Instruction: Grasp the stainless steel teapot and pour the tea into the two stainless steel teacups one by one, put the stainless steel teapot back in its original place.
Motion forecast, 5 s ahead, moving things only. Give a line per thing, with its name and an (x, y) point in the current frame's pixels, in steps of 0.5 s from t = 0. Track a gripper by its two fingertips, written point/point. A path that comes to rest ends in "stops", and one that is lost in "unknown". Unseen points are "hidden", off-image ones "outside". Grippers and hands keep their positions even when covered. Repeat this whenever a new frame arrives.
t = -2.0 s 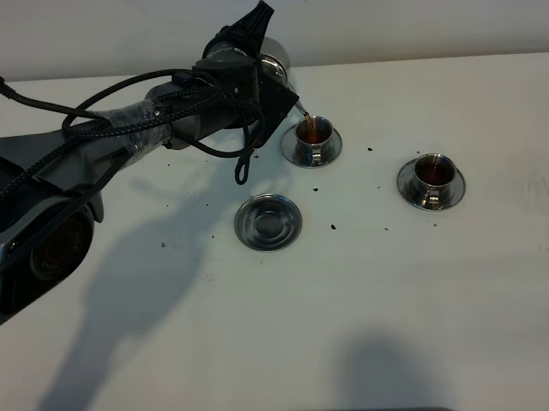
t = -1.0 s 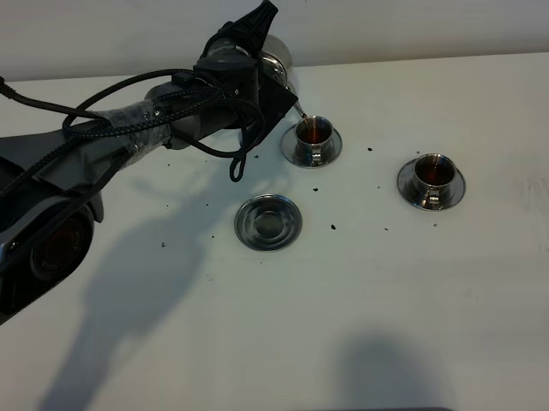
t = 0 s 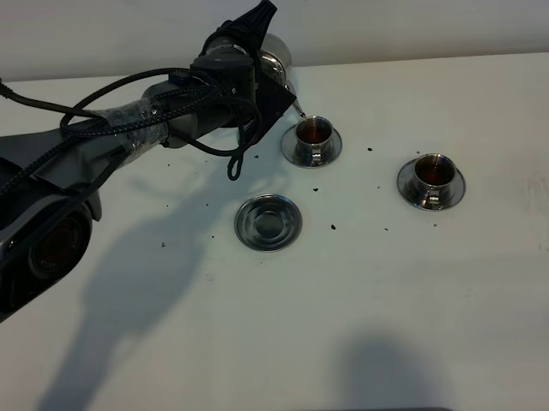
stainless steel teapot: (264, 70) (253, 90) (231, 99) (235, 102) (265, 126) (281, 150) (277, 174) (266, 204) stops
black robot gripper: (240, 52)/(250, 61) (223, 83)/(234, 91) (196, 108)/(208, 116) (200, 124)/(213, 131) (233, 158)/(248, 163) (251, 188)/(267, 192) (250, 213)/(265, 218) (240, 239)/(255, 243) stops

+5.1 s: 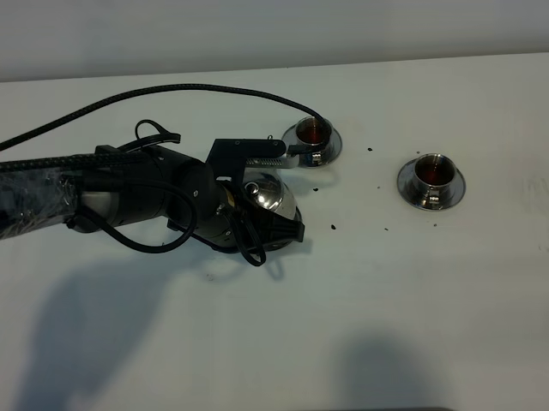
black robot gripper: (240, 241)/(256, 245) (239, 240)/(258, 245) (234, 241)/(263, 247) (223, 246)/(271, 251) (210, 259)/(262, 266) (115, 304)/(168, 319) (36, 403)/(84, 404) outside outside outside outside

